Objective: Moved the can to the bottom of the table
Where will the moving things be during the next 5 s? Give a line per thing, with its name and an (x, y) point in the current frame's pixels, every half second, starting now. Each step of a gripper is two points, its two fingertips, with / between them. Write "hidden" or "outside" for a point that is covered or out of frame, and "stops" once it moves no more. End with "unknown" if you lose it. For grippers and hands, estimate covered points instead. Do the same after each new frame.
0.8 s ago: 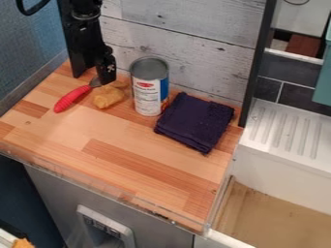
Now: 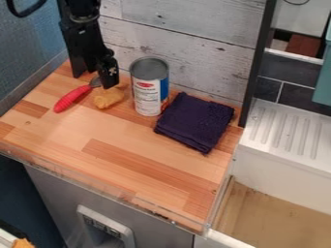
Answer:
tin can with white and blue label: (150, 86) (150, 86) (150, 86) (150, 86) (150, 86) (135, 89) (118, 96) (100, 111) (83, 125) (70, 132) (70, 132)
toy chicken wing: (110, 95) (110, 95) (110, 95) (110, 95) (110, 95) (105, 94) (100, 93) hidden hidden (100, 93) (100, 93)
black robot gripper: (111, 87)/(112, 83) (141, 80)/(142, 76) (168, 80)/(169, 77) (190, 85)/(190, 81) (193, 92)/(194, 88) (171, 91)/(172, 87) (149, 101)/(151, 97) (133, 114)/(134, 109) (117, 129)/(119, 125) (103, 128)/(105, 124) (105, 112)/(106, 108)

